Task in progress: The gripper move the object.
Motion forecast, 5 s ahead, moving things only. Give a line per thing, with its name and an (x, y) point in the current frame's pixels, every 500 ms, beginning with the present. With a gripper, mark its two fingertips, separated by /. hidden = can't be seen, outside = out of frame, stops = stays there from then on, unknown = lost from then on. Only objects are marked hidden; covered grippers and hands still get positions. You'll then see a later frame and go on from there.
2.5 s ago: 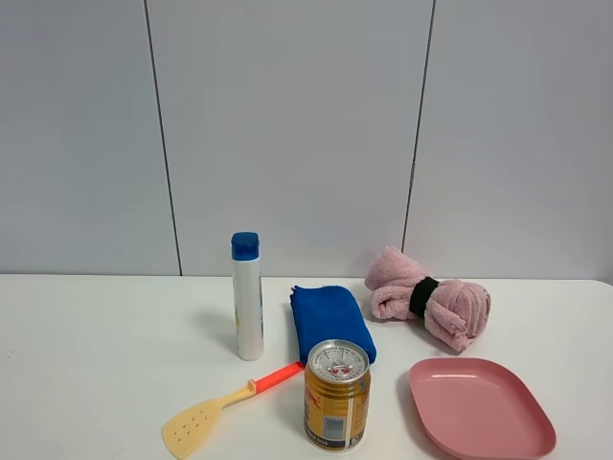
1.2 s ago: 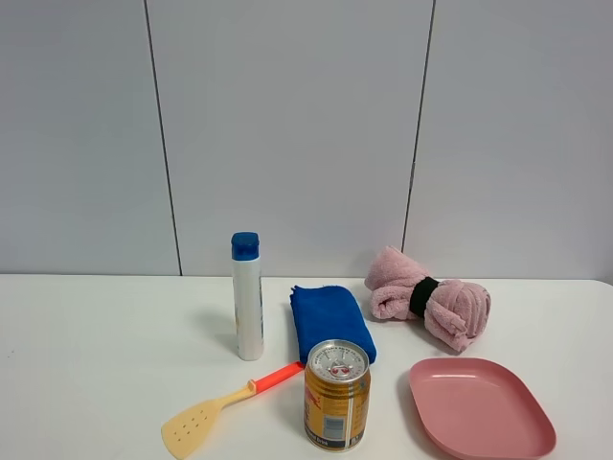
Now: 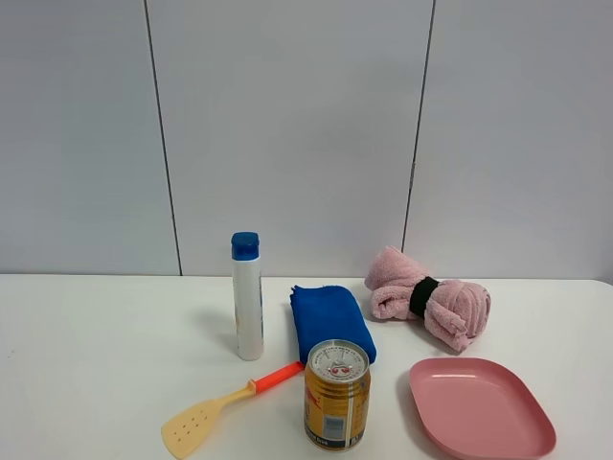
rolled pink towel with black band: (428, 300) (428, 300) (428, 300) (428, 300) (428, 300) (429, 300) (441, 291) (452, 138) (374, 0) (80, 97) (1, 222)
black robot gripper: outside outside (475, 178)/(542, 167) (456, 247)/(495, 227) (427, 309)/(459, 286) (419, 329)/(448, 305) (431, 308)/(448, 293) (423, 150)/(455, 131) outside (50, 73)/(104, 73) (0, 213)/(35, 216)

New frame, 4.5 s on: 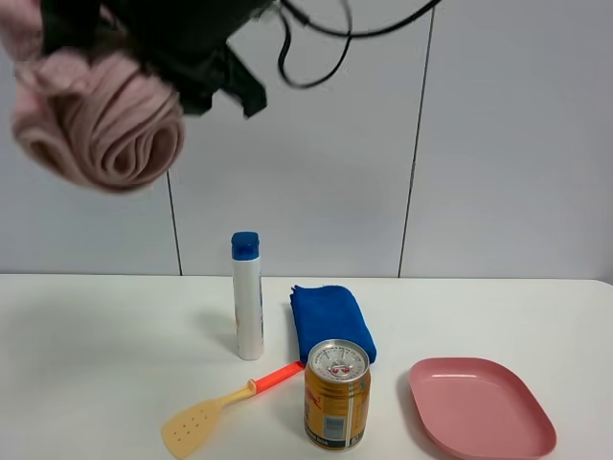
rolled pink towel with black band: (84, 91) (2, 221) (12, 244) (64, 296) (115, 347) (115, 356) (127, 356) (139, 356) (151, 356) (145, 363) (145, 363)
black robot gripper: (53, 65)/(107, 65) (0, 213)/(35, 216) (10, 227)/(50, 230) (53, 285)/(98, 288) (96, 344)/(146, 347) (98, 353)/(147, 356) (110, 352)/(158, 356) (122, 352)/(168, 356) (134, 352)/(179, 356) (105, 351)/(201, 371) (80, 309)/(173, 318)

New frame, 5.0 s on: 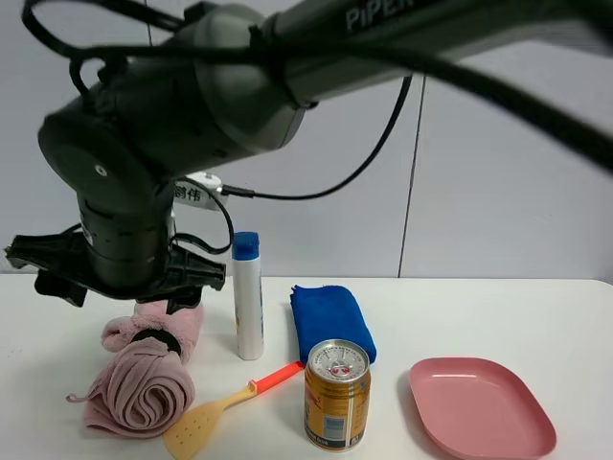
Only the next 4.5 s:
black robot gripper: (79, 306)/(170, 313) (76, 233)/(179, 202) (270, 106)/(360, 82) (486, 167)/(569, 148) outside outside outside outside outside outside

